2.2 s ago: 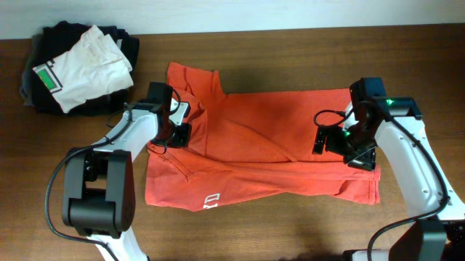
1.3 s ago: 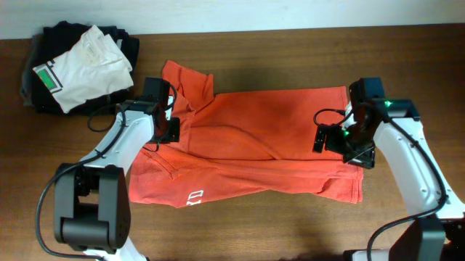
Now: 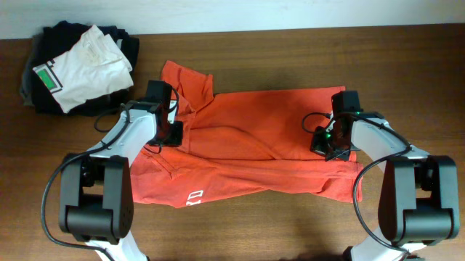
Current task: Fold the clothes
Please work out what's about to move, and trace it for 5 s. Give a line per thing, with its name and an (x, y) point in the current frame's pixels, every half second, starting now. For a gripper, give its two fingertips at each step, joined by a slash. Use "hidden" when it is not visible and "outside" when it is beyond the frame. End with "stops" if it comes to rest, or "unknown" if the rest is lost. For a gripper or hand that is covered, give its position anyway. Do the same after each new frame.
orange-red t-shirt: (240, 144) (240, 144) (238, 143) (240, 143) (245, 144) (245, 144) (246, 144) (244, 144) (233, 149) (225, 152) (225, 152)
robot's left gripper: (165, 140)/(175, 140) (165, 139)/(165, 139) (138, 143)/(138, 143) (118, 140)/(118, 140) (102, 140)/(116, 135) (128, 157)/(158, 148) (161, 181)/(161, 181) (155, 185)/(155, 185) (131, 199)/(131, 199) (110, 202)/(118, 194) (114, 201)/(127, 188)
robot's right gripper: (318, 152)/(318, 152) (318, 153)/(318, 153) (321, 155)/(321, 155) (334, 160)/(335, 161) (343, 154)/(346, 155) (323, 157)/(337, 162) (284, 172)/(285, 172) (293, 186)/(294, 186) (302, 186)/(304, 187) (311, 190)/(313, 191) (329, 180)/(349, 189)

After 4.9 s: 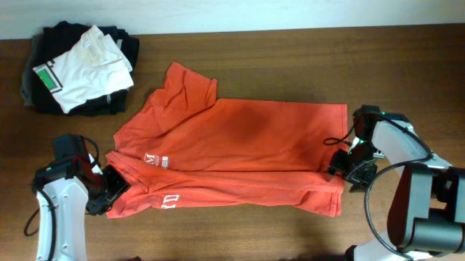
orange-red t-shirt: (225, 152) (225, 152) (225, 151) (225, 151) (225, 151) (225, 151) (224, 150) (223, 150) (223, 149) (227, 150) (243, 153)
robot's left gripper: (113, 201)/(127, 188) (114, 201)/(127, 188) (113, 201)/(127, 188) (114, 201)/(127, 188) (114, 201)/(127, 188) (114, 201)/(127, 188) (114, 201)/(127, 188) (121, 194)/(128, 187) (145, 177)/(158, 171) (155, 185)/(168, 179) (154, 184)/(167, 178)
robot's right gripper: (329, 180)/(350, 190) (334, 188)/(335, 188) (336, 173)/(337, 173) (333, 161)/(337, 163) (330, 177)/(343, 184) (336, 178)/(339, 179) (335, 160)/(335, 160) (314, 133)/(340, 150) (323, 175)/(323, 175) (328, 185)/(328, 185) (364, 199)/(364, 199)

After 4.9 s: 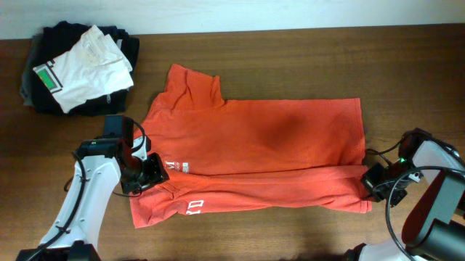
robot's left gripper: (154, 184)/(167, 178) (158, 190)/(172, 183) (156, 197)/(183, 182) (169, 196)/(183, 187) (180, 190)/(180, 190) (183, 161)/(183, 161) (167, 162)/(195, 147) (134, 178)/(165, 159) (145, 175)/(166, 160) (147, 162)/(163, 152) (145, 138)/(164, 129)
robot's right gripper: (362, 199)/(362, 199) (345, 182)/(363, 200) (333, 179)/(352, 194) stops

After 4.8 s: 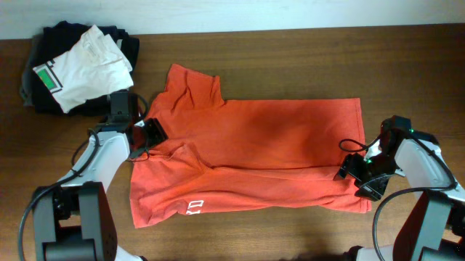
orange-red t-shirt: (242, 153) (242, 153) (242, 153) (238, 152) (239, 153) (234, 154) (217, 159) (204, 167) stops
robot's left gripper: (145, 144)/(163, 133) (146, 139)/(160, 133) (164, 165)/(164, 165) (141, 143)/(141, 143) (151, 174)/(167, 169) (163, 187)/(163, 187) (136, 206)/(136, 206) (113, 200)/(124, 188) (106, 205)/(134, 179) stops
robot's right gripper: (334, 179)/(355, 194) (332, 179)/(352, 193) (311, 182)/(333, 192) (312, 182)/(333, 192) (316, 182)/(328, 187) (322, 195)/(322, 196) (325, 200)/(325, 201) (324, 190)/(324, 190) (304, 194)/(325, 200) (300, 199)/(313, 202) (302, 198)/(319, 202)

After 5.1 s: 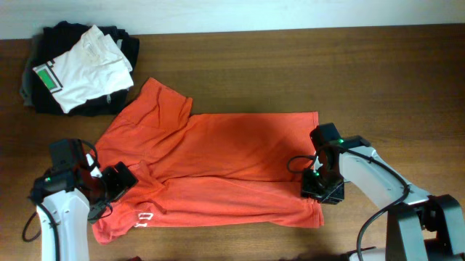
orange-red t-shirt: (204, 168) (204, 168) (204, 168) (204, 168) (204, 168) (203, 168) (203, 167) (209, 166) (214, 165) stops
robot's left gripper: (106, 207)/(134, 181) (106, 207)/(134, 181) (106, 207)/(134, 181) (106, 207)/(134, 181) (106, 207)/(134, 181) (106, 197)/(125, 180) (132, 192)/(134, 190) (123, 204)/(126, 202) (113, 202)/(113, 202) (109, 119)/(142, 103) (128, 108)/(160, 102)
robot's right gripper: (304, 198)/(316, 201) (303, 199)/(314, 202) (308, 200)/(318, 203) (310, 197)/(311, 197) (318, 169)/(318, 170) (316, 169)/(325, 172) (288, 193)/(288, 193) (292, 195)/(292, 195) (335, 182)/(335, 182) (321, 135)/(354, 149) (304, 142)/(340, 148)

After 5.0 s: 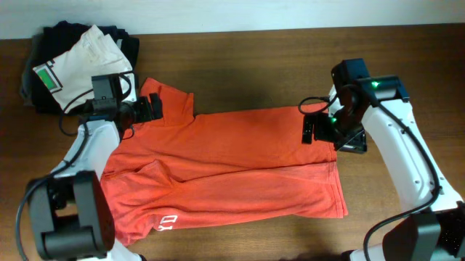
orange-red t-shirt: (214, 165) (214, 165) (214, 165) (214, 165) (214, 165) (214, 165) (214, 165) (214, 165) (216, 168) (220, 177) (217, 190)
robot's left gripper: (128, 108)/(160, 102) (129, 115)/(158, 113) (145, 115)/(145, 115) (141, 115)/(153, 114) (131, 114)/(157, 112) (125, 109)/(151, 108) (119, 117)/(144, 114) (134, 115)/(134, 115) (133, 103)/(133, 103) (110, 130)/(110, 130) (114, 169)/(114, 169)
robot's right gripper: (304, 142)/(340, 148) (305, 142)/(341, 148) (304, 130)/(340, 135) (317, 88)/(352, 93) (306, 105)/(332, 108) (322, 108)/(322, 108) (329, 109)/(329, 109) (333, 111)/(333, 111) (335, 118)/(335, 118) (353, 119)/(353, 119) (359, 148)/(359, 148)

